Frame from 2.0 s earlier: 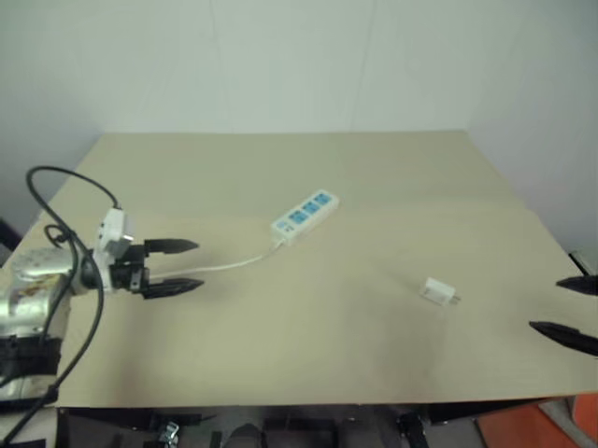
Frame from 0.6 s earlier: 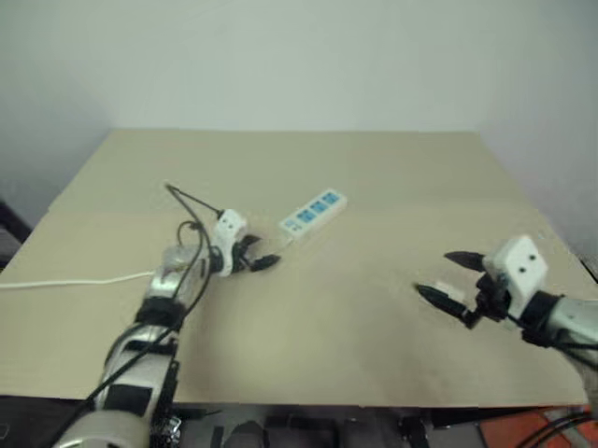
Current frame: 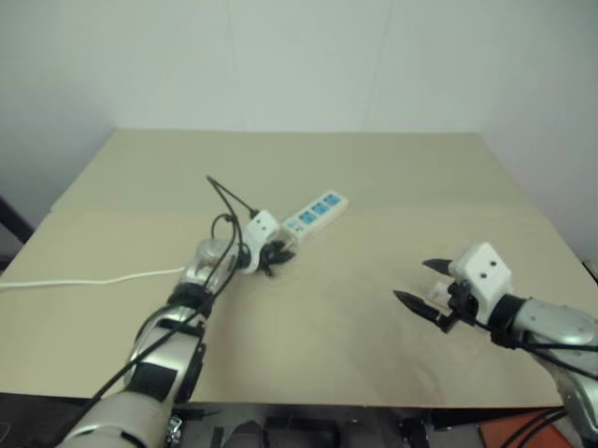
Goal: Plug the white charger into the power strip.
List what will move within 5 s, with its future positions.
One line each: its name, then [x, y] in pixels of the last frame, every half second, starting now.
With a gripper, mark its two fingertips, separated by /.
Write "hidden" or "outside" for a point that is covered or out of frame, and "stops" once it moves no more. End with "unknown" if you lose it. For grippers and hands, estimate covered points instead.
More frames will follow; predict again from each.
white power strip with blue sockets: [314, 217] [302, 233] [300, 253] [300, 253] [301, 254] [303, 259] [307, 273] [316, 293] stops
left gripper: [286, 244]/[295, 254] [269, 259]/[275, 263] [263, 268]/[270, 285] [257, 244]/[276, 273] [270, 246]/[289, 272] [273, 251]/[290, 278] [276, 262]/[289, 290] [285, 277]/[290, 310] stops
right gripper: [421, 262]/[392, 291] [421, 267]/[392, 297] [407, 270]/[382, 299] [412, 278]/[386, 306] [418, 276]/[390, 304] [420, 269]/[392, 297] [430, 248]/[405, 280] [432, 235]/[412, 269] [432, 259]/[416, 291] [435, 275]/[421, 304] [442, 283]/[429, 297]

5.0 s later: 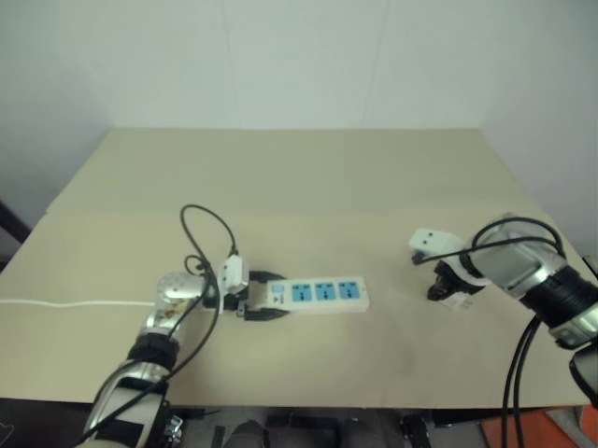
white power strip with blue sockets: [318, 295] [320, 300] [323, 305] [324, 308] [323, 308] [321, 308] [321, 308] [322, 310] [320, 311] stops
white charger: [452, 297] [397, 287] [342, 277] [306, 278] [305, 283] [306, 283] [301, 284] [306, 287] [303, 291] [300, 293] [298, 294]
left gripper: [286, 278]/[291, 312] [288, 282]/[292, 316] [291, 285]/[294, 320] [292, 287]/[295, 322] [291, 288]/[294, 322] [290, 288]/[292, 322] [289, 288]/[291, 323] [291, 288]/[292, 324] [289, 290]/[291, 324] [286, 291]/[288, 325] [284, 293]/[287, 327]
right gripper: [442, 283]/[429, 297] [388, 271]/[378, 285] [335, 260]/[327, 272] [298, 259]/[293, 272] [297, 266]/[292, 278] [298, 266]/[293, 279] [292, 267]/[288, 280] [297, 272]/[292, 286] [295, 276]/[291, 292] [291, 278]/[287, 294] [289, 280]/[285, 297]

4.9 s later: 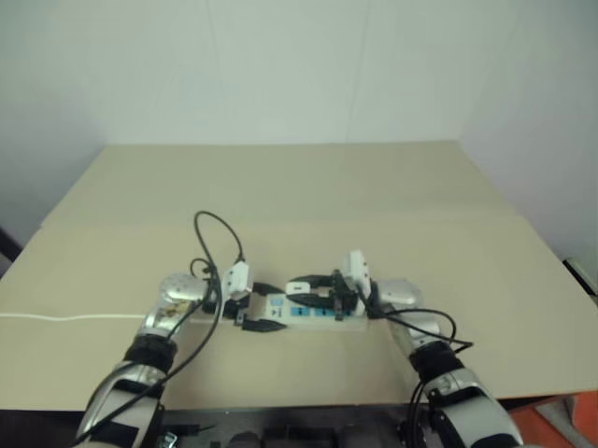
right gripper: [290, 280]/[286, 297] [288, 280]/[283, 296] [293, 281]/[287, 308] [296, 274]/[289, 310] [301, 271]/[294, 305] [306, 268]/[299, 299] [305, 273]/[298, 298] [306, 280]/[300, 297] [305, 281]/[298, 299] [303, 283]/[296, 301] [303, 281]/[298, 310]

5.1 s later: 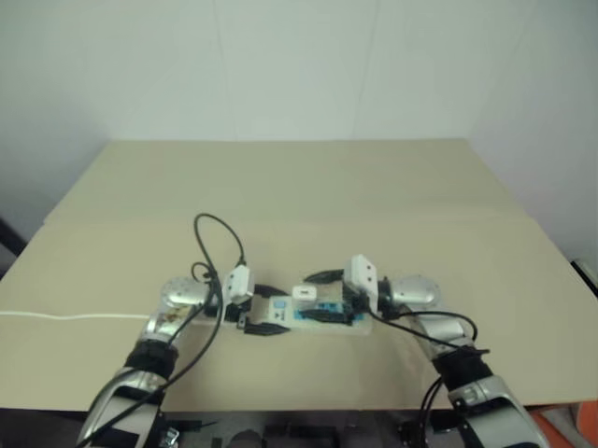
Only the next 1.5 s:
left gripper: [288, 295]/[291, 329] [288, 295]/[292, 338] [268, 297]/[264, 338] [217, 294]/[212, 336]
right gripper: [303, 280]/[298, 312] [309, 274]/[303, 311] [360, 265]/[354, 306] [411, 274]/[406, 317]

